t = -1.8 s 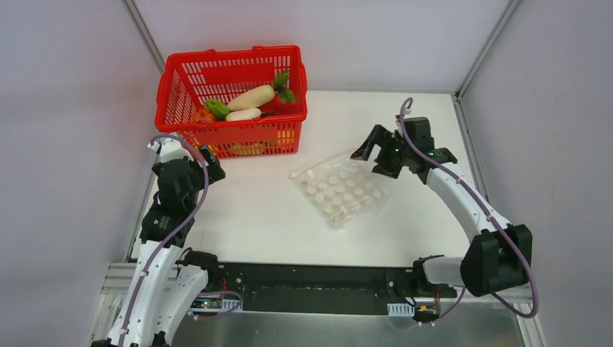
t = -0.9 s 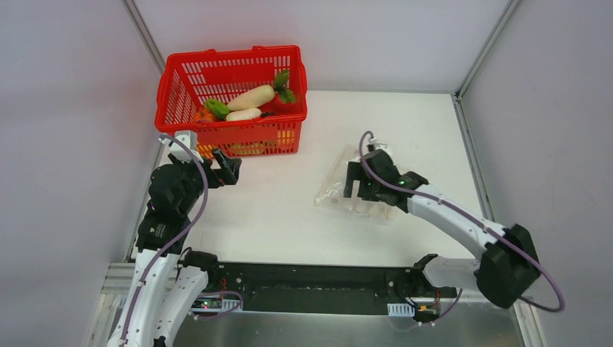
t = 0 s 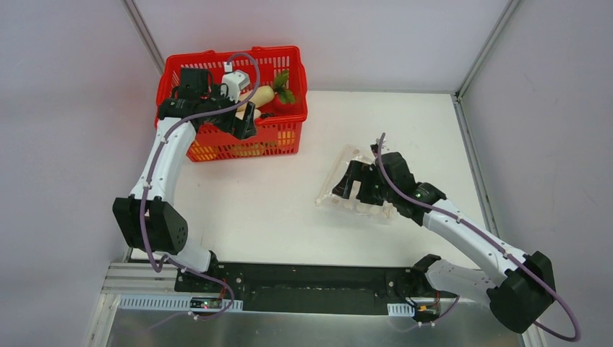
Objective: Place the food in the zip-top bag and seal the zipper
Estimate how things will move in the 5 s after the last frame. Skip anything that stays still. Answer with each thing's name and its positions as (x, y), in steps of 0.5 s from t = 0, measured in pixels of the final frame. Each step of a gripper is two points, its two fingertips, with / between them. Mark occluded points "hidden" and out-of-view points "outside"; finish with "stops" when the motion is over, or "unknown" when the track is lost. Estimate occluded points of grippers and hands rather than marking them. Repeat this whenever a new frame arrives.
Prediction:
red plastic basket: (233, 104) (235, 112) (238, 142) (255, 150) stops
clear dotted zip-top bag: (362, 184) (362, 184) (362, 184) (362, 184) (372, 195) (377, 201) (376, 201) (377, 202) (379, 201) (383, 200) (385, 200)
yellow bell pepper: (206, 152) (211, 168) (227, 207) (249, 220) (249, 220) (249, 220) (249, 220) (249, 220) (249, 220) hidden hidden
robot's left gripper: (237, 120)/(258, 132) (257, 133)/(276, 146) (283, 159)/(304, 164) (288, 164)/(312, 167) (248, 163)/(276, 166) (242, 171)/(270, 174) (242, 172)/(269, 176) (251, 172)/(276, 179) (290, 186)/(311, 202) (326, 201)/(348, 217) (338, 208)/(358, 220)
robot's right gripper: (334, 190)/(356, 194) (338, 189)/(361, 195) (338, 186)/(356, 192) (332, 173)/(346, 178) (341, 197)/(356, 197) (337, 187)/(355, 189) (336, 196)/(347, 198) (341, 197)/(342, 197) (345, 196)/(345, 196) (356, 193)/(356, 193) (358, 194)/(358, 194)

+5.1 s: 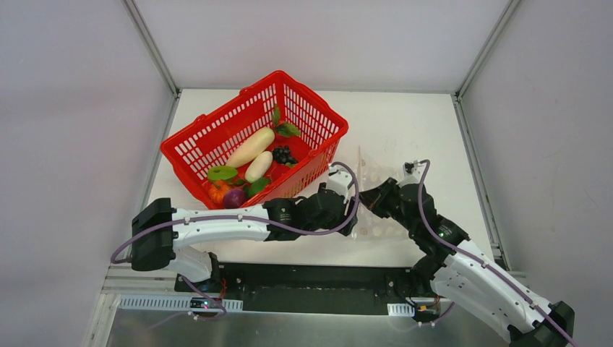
robot's left gripper: (340, 211)/(356, 219) (340, 209)/(356, 217) (336, 200)/(353, 208) (342, 202)/(355, 207) (350, 204)/(355, 206) (340, 203)/(340, 203) (339, 198)/(349, 201) (348, 190)/(364, 197) (359, 198)/(359, 198) (360, 194)/(360, 194) (334, 189)/(334, 189)
robot's right gripper: (358, 194)/(358, 194) (357, 195)/(357, 195) (359, 195)/(359, 195) (359, 192)/(359, 192) (360, 192)/(360, 192) (373, 187)/(373, 187) (387, 192)/(387, 192) (373, 202)/(373, 202) (378, 197)/(380, 197) (378, 192)/(378, 192) (397, 189)/(397, 189)

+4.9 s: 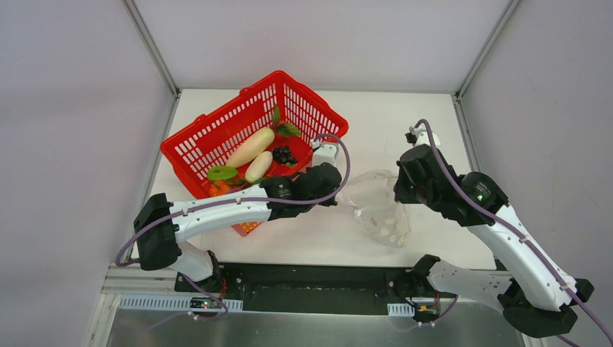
purple onion: (235, 198) (235, 198) hidden hidden (235, 198) (235, 199) (234, 199) (232, 199) (230, 195) hidden (257, 161)
robot's left gripper: (334, 190)/(334, 190) (333, 183)/(346, 186) (325, 176)/(350, 189) (264, 152)/(293, 162) (225, 165)/(253, 170) (221, 184)/(248, 188) (221, 191)/(245, 197) (223, 195)/(245, 201) (228, 195)/(242, 198) (224, 180)/(240, 182) (246, 161)/(259, 163)
robot's right gripper: (397, 187)/(397, 187) (390, 188)/(390, 188) (378, 184)/(378, 184) (370, 186)/(370, 186) (368, 188)/(368, 188) stops

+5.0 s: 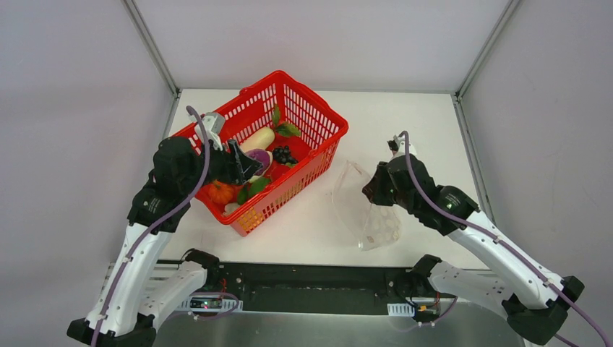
purple onion: (257, 161) (313, 174) (339, 190) (352, 203) (377, 218) stops
robot's left gripper: (249, 161)/(261, 163) (306, 170)/(314, 178) (348, 186)/(358, 194) (346, 180)/(363, 192) (339, 179)/(357, 194) (295, 165)/(319, 184) (233, 161)/(263, 168) (231, 187)/(258, 188) (236, 202)/(260, 203) (239, 213)/(261, 214) (243, 212)/(260, 214)

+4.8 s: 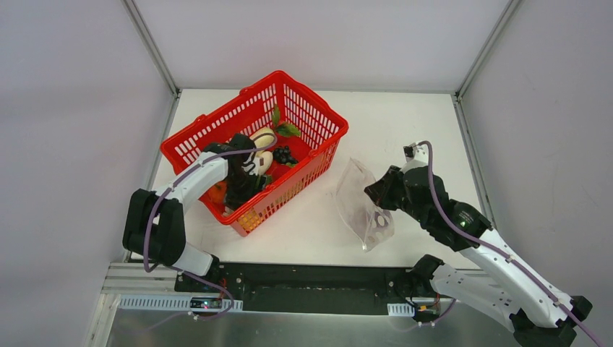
yellow bell pepper: (249, 220) (248, 218) (248, 217) (249, 216) (250, 216) (250, 214) (246, 205) (243, 190) (265, 173) (314, 166) (348, 181)
robot's left gripper: (243, 213)/(261, 215) (242, 212)/(258, 214) (243, 206)/(243, 207) (236, 205)/(256, 209) (243, 207)/(264, 208) (245, 207)/(264, 208) (243, 202)/(260, 203) (231, 189)/(249, 189) (255, 172)/(270, 174) (304, 165)/(316, 170) (344, 182)/(356, 188)

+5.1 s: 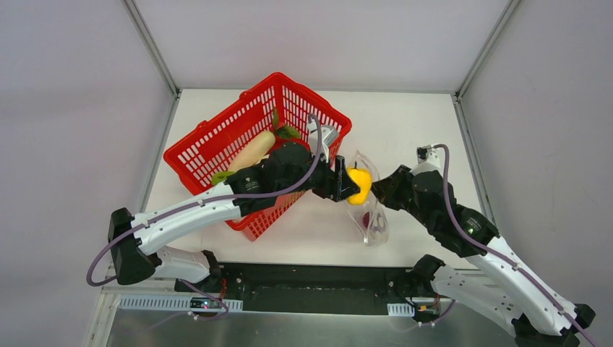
yellow bell pepper: (357, 186) (357, 188) (358, 200) (368, 207) stops
green bell pepper: hidden hidden hidden (262, 188) (262, 188) (262, 188) (262, 188) (262, 187) (259, 179) (254, 171) (261, 160)
robot's left gripper: (345, 182)/(358, 188) (346, 177)/(363, 185) (341, 177)/(361, 187) (319, 165)/(343, 180) (242, 167)/(273, 174) (244, 183)/(271, 186) (250, 190)/(271, 195) (251, 191)/(269, 195) (245, 185)/(263, 189) (234, 178)/(254, 180) (246, 172)/(264, 174)

